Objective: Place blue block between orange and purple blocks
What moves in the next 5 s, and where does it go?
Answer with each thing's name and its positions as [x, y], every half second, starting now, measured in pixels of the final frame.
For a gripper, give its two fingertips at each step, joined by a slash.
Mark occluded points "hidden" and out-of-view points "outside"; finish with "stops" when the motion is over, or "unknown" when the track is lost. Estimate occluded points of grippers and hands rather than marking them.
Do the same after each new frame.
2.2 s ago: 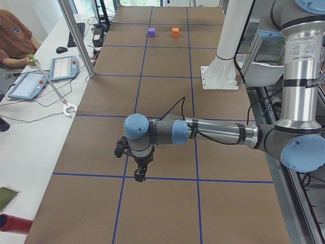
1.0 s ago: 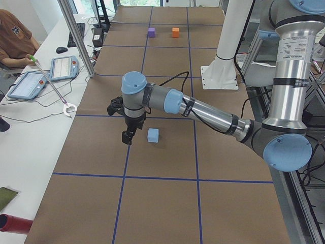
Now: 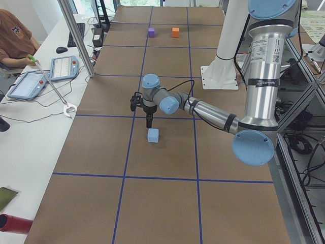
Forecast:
light blue block: [153, 135] [153, 135] [153, 135] [153, 131] [153, 110] [153, 90] [156, 73] [157, 69] [156, 73] stops
robot's left gripper: [149, 128]/[150, 116] [151, 136]/[152, 124] [151, 140]/[152, 128] [151, 142]/[152, 133] [154, 131]/[155, 123] [150, 97]/[151, 91] [156, 74]/[156, 69] [155, 74]/[155, 69] [155, 76]/[155, 70] [149, 70]/[149, 62] [146, 81]/[148, 72]
robot's right gripper: [163, 1]/outside [163, 1]/outside [163, 1]/outside [163, 1]/outside [163, 1]/outside [164, 1]/outside [164, 1]/outside outside [159, 0]/outside [156, 7]/[157, 5] [156, 22]/[158, 19]

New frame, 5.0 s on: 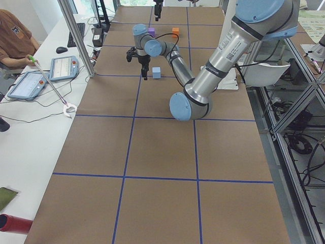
light blue block: [156, 73] hidden hidden hidden hidden hidden hidden hidden [154, 33] [157, 24] [159, 22]
robot's left gripper: [146, 82]/[148, 73] [138, 104]/[143, 94] [132, 117]/[139, 107] [131, 120]/[139, 110] stops
robot's right gripper: [157, 23]/[159, 20] [160, 44]/[161, 38] [158, 61]/[158, 54] [156, 69]/[156, 62] [156, 73]/[155, 66] [157, 75]/[156, 68] [157, 75]/[156, 70] [156, 58]/[156, 54] [154, 33]/[154, 29] [157, 21]/[157, 17] [159, 23]/[159, 20]

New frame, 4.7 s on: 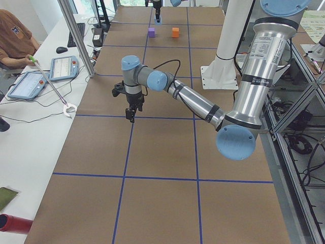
light blue block: [158, 20] [159, 23] [161, 26] [162, 30] [162, 31] stops
robot's left gripper: [133, 122]/[140, 112] [133, 122]/[140, 111] [133, 122]/[141, 112] [133, 122]/[141, 112] [133, 122]/[141, 112] [133, 122]/[141, 112] [132, 122]/[140, 112] [125, 135]/[135, 123] [127, 159]/[136, 143] [131, 177]/[139, 160] [130, 177]/[137, 160]
robot's right gripper: [158, 22]/[158, 18] [159, 25]/[160, 22] [162, 29]/[162, 25] [162, 31]/[163, 27] [162, 33]/[162, 29] [162, 33]/[162, 27] [160, 26]/[160, 20] [160, 11]/[159, 6] [164, 3]/outside [166, 2]/outside [166, 3]/outside

